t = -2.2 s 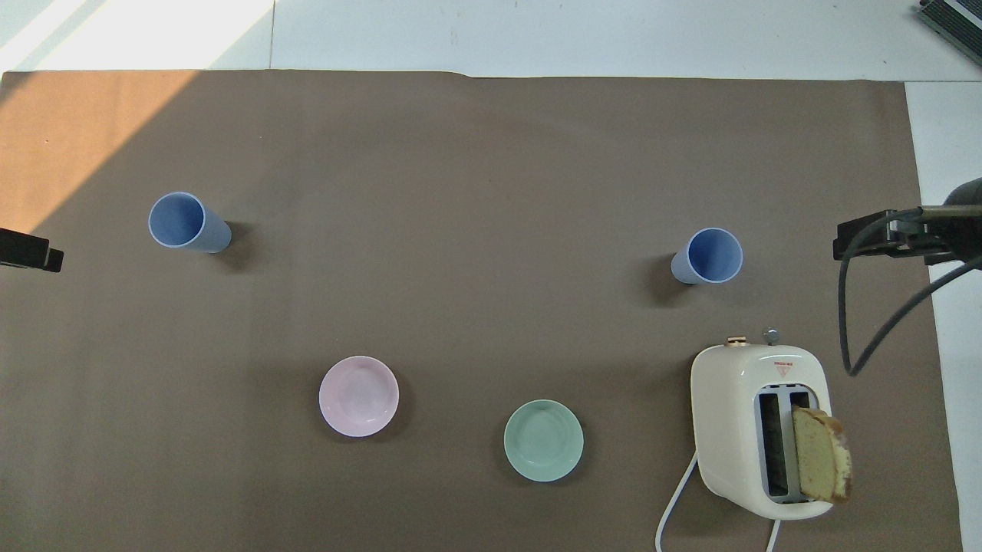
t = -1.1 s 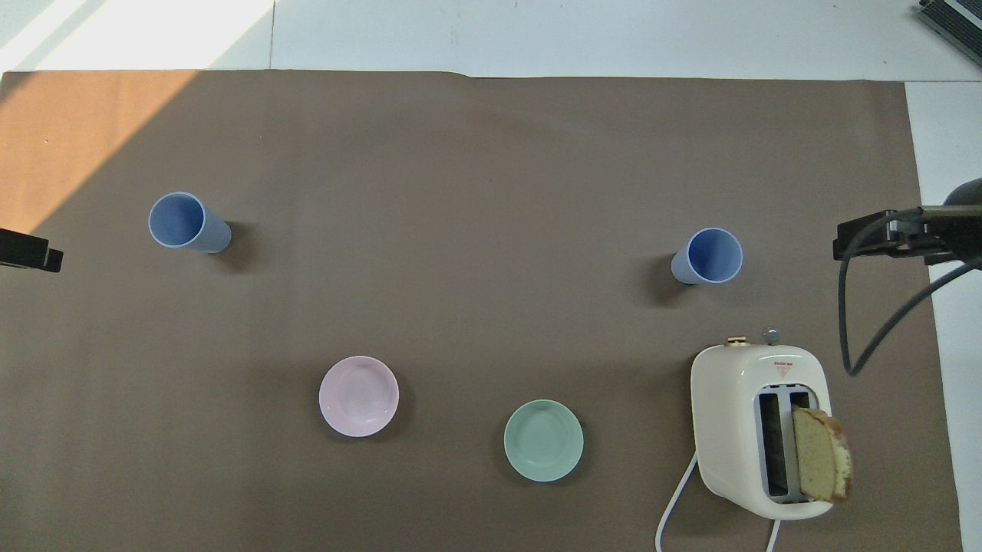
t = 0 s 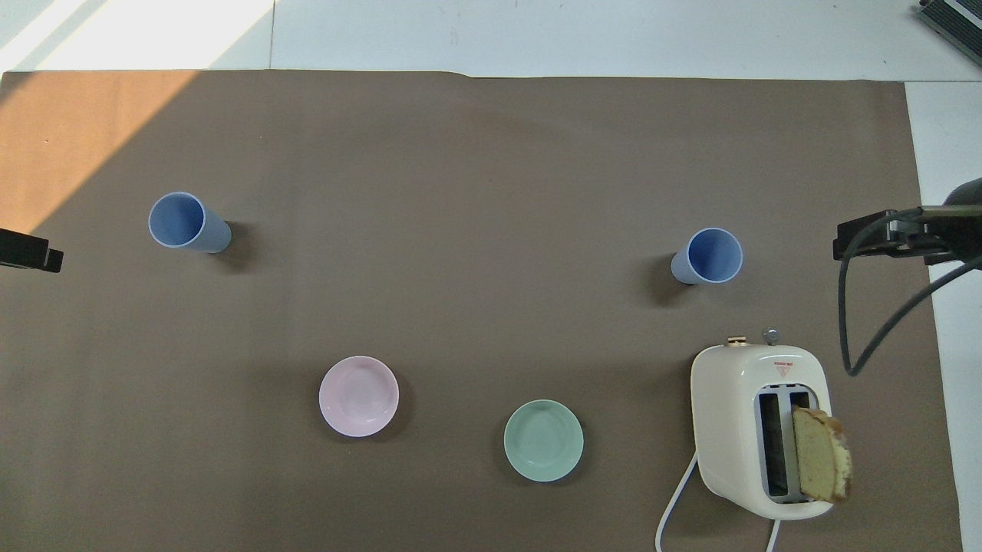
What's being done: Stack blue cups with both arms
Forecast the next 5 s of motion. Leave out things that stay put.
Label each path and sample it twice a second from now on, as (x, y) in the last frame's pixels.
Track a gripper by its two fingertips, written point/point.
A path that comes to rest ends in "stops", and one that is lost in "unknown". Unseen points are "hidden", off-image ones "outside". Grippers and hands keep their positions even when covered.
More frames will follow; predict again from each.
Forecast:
blue cup: (189, 224) (189, 224) (189, 224) (189, 224) (189, 224) (189, 224) (189, 224) (189, 224) (193, 224) (236, 223) (353, 236)
robot's left gripper: (50, 261)/outside (50, 261)/outside (52, 261)/outside (53, 244)/outside (82, 194)/(1, 187) (99, 175)/(27, 166) (154, 184)/(95, 177) (174, 209)/(123, 204) (164, 221)/(155, 220) (204, 218)/(201, 217) (331, 229)/(328, 229)

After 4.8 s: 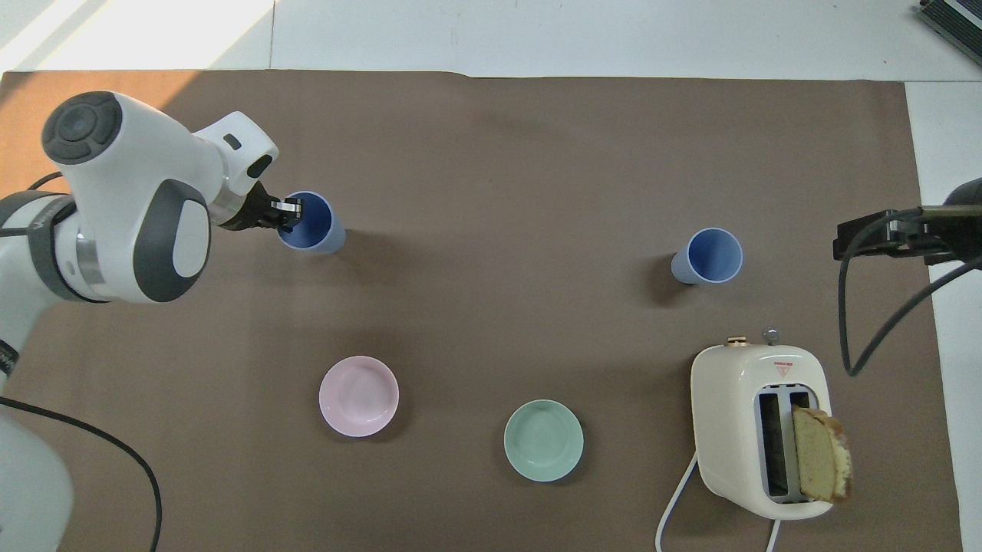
blue cup: (311, 224) (421, 257) (442, 282) stops
blue cup: (707, 258) (707, 258) (707, 258) (707, 258) (707, 258) (707, 258) (707, 258) (706, 257) (670, 246) (600, 231) (487, 255)
robot's left gripper: (280, 223)/(278, 223) (397, 259)/(394, 260) (422, 281)/(410, 283) (388, 256)/(329, 264) (187, 238)/(115, 240) (71, 227)/outside (51, 241)/outside (63, 251)/outside stops
robot's right gripper: (926, 253)/(840, 249) (926, 253)/(840, 249) (926, 253)/(840, 249) (932, 254)/(846, 249) (848, 266)/(774, 264) (780, 251)/(718, 249) (770, 253)/(713, 250) (740, 256)/(720, 255) (698, 248)/(695, 248) (625, 240)/(622, 240) (523, 258)/(520, 258)

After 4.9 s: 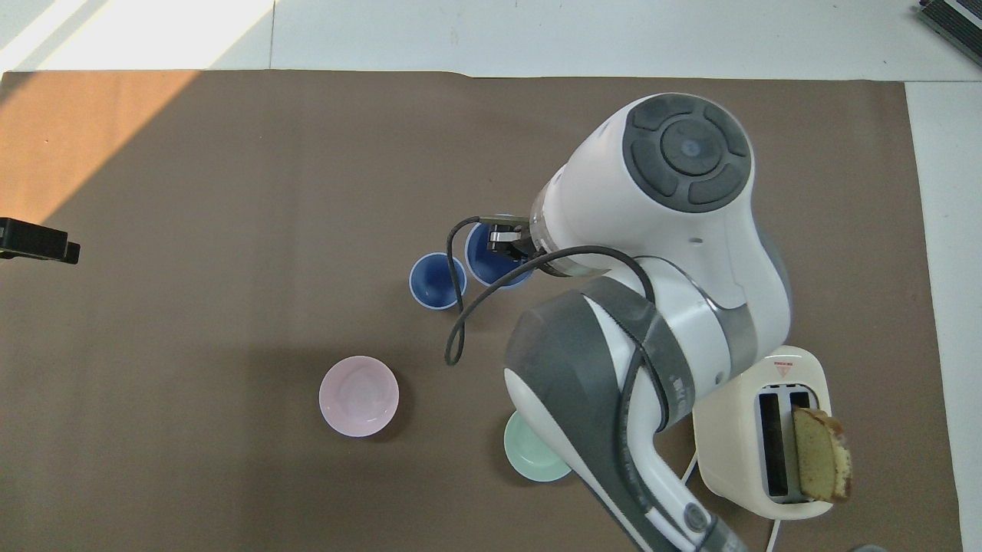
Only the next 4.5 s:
blue cup: (500, 255) (445, 255) (432, 273) stops
robot's right gripper: (538, 259)/(534, 258) (479, 259)/(477, 259) (464, 277)/(461, 276) (467, 285)/(458, 284) (530, 252)/(470, 243) (744, 195)/(670, 194) (910, 196)/(829, 203) (905, 217)/(827, 220) (896, 221)/(819, 224) (888, 237)/(812, 240)

